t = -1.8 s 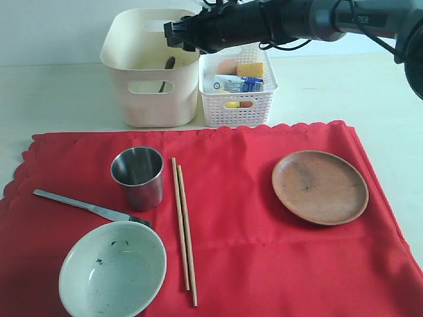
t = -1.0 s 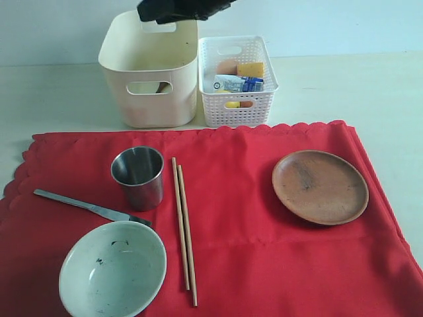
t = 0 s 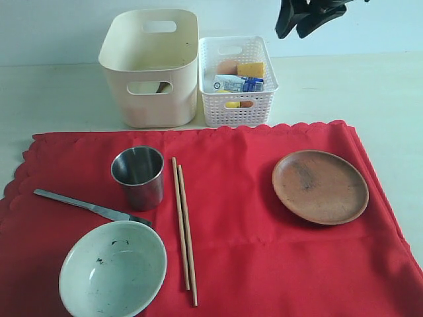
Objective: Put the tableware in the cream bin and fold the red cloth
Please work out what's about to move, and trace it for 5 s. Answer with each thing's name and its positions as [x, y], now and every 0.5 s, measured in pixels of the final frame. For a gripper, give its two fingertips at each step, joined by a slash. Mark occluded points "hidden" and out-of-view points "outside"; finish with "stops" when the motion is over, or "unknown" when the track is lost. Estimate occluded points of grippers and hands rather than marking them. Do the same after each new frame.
brown wooden plate: [320, 187] [320, 187] [320, 187] [320, 187] [319, 187] [316, 189] [281, 158] [243, 123] [196, 108] [171, 46] [158, 3]
robot's right gripper: [278, 33]/[300, 33] [315, 60]/[336, 62] [336, 114]/[355, 115] [325, 149]/[337, 149] [322, 165]/[335, 162] [330, 171]/[336, 169] [307, 146]/[310, 147] [285, 101]/[288, 102] [234, 95]/[238, 97] [213, 25]/[218, 28] outside

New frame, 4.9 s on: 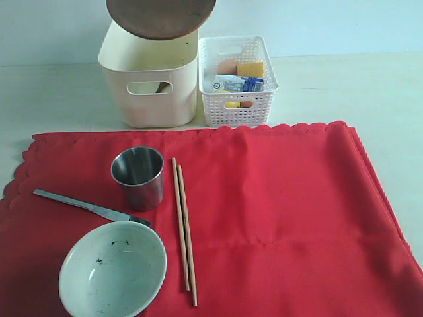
dark wooden spoon: [161, 90] [161, 90] [161, 90] [161, 90] [161, 90] [146, 82] [140, 79] stops
brown wooden plate: [161, 2] [147, 9] [155, 26] [160, 43] [156, 53] [154, 80] [153, 92] stops
robot's right gripper: outside outside [190, 9]/[195, 11] [193, 29]/[197, 30] [186, 40]/[191, 42] [178, 37]/[193, 42] outside/[190, 4] [177, 12]/[194, 19] outside/[223, 2] [213, 68]/[231, 70] [165, 143]/[184, 139]

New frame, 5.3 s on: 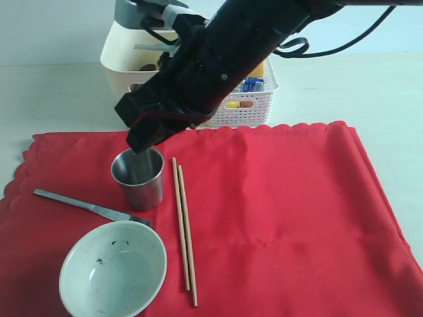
steel cup: [138, 178] [138, 178] [138, 178] [143, 178] [138, 144] [132, 111] [140, 78] [150, 46] [157, 45] [156, 64] [152, 77]
robot's right gripper: [130, 146]/[149, 139] [144, 152]/[162, 143] [143, 151]/[163, 141] [154, 169]/[166, 162] [155, 158]/[157, 157] [146, 106]/[149, 105] [131, 9]/[134, 9] [163, 10]/[166, 9] [170, 44]/[172, 44] [173, 52]/[185, 51] [165, 21]/[190, 19]

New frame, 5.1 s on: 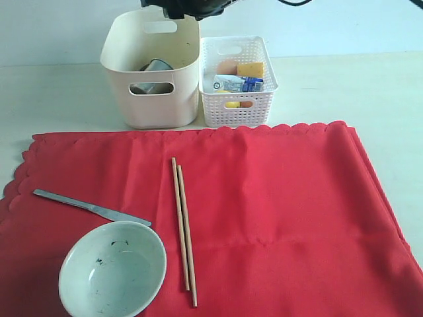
steel cup: [151, 77] [162, 82] [161, 82] [158, 81] [161, 82] hidden hidden [157, 80] stops
wooden chopstick: [187, 236] [187, 236] [187, 236] [187, 236] [187, 236] [187, 236] [187, 236] [187, 236] [187, 236] [187, 236] [197, 231]
robot's right gripper: [165, 11]/[191, 9] [185, 28]/[213, 25] [199, 55]/[228, 50] [165, 59]/[195, 49] [147, 77]/[178, 64] [164, 117]/[193, 103] [170, 166]/[198, 152] [166, 203]/[193, 190] [165, 211]/[191, 199] [164, 210]/[190, 198] [172, 218]/[194, 207]

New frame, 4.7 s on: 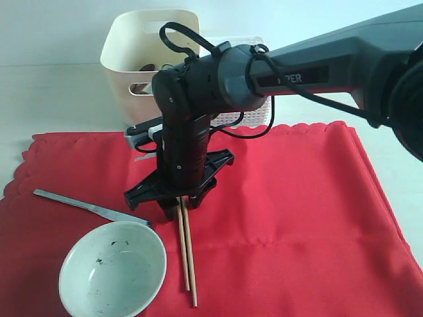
steel cup: [160, 81] [157, 80] [161, 81] hidden [157, 80] [162, 82] [159, 80] [155, 79] [152, 78] stops
wooden chopstick: [180, 224] [190, 217] [182, 203] [144, 124] [137, 3] [134, 5] [131, 31] [129, 56] [136, 61] stops
wooden chopstick: [187, 236] [204, 228] [196, 214] [159, 137] [143, 6] [139, 7] [137, 32] [135, 57] [139, 62] stops
robot's right gripper: [167, 217]/[193, 204] [180, 213]/[189, 208] [176, 206]/[186, 201] [136, 121]/[147, 116] outside outside [123, 16]/[131, 11] [141, 57]/[157, 42] [145, 35]/[169, 26] [167, 66]/[191, 57] [132, 75]/[159, 69]

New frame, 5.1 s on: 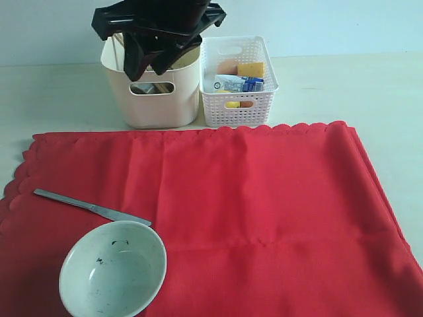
white ceramic bowl: [112, 271] [112, 271] [112, 271] [112, 271] [113, 270] [118, 266] [107, 246] [101, 126] [105, 40] [125, 33] [145, 27]
robot's right gripper: [128, 75]/[156, 69] [153, 133]/[178, 125] [167, 168]/[191, 159] [139, 206]/[164, 196] [134, 242]/[158, 228] [147, 249]/[158, 242] [145, 235]/[148, 233] [113, 128]/[116, 126] [143, 31]/[146, 31] [145, 7]/[148, 7] [179, 17]/[181, 17]

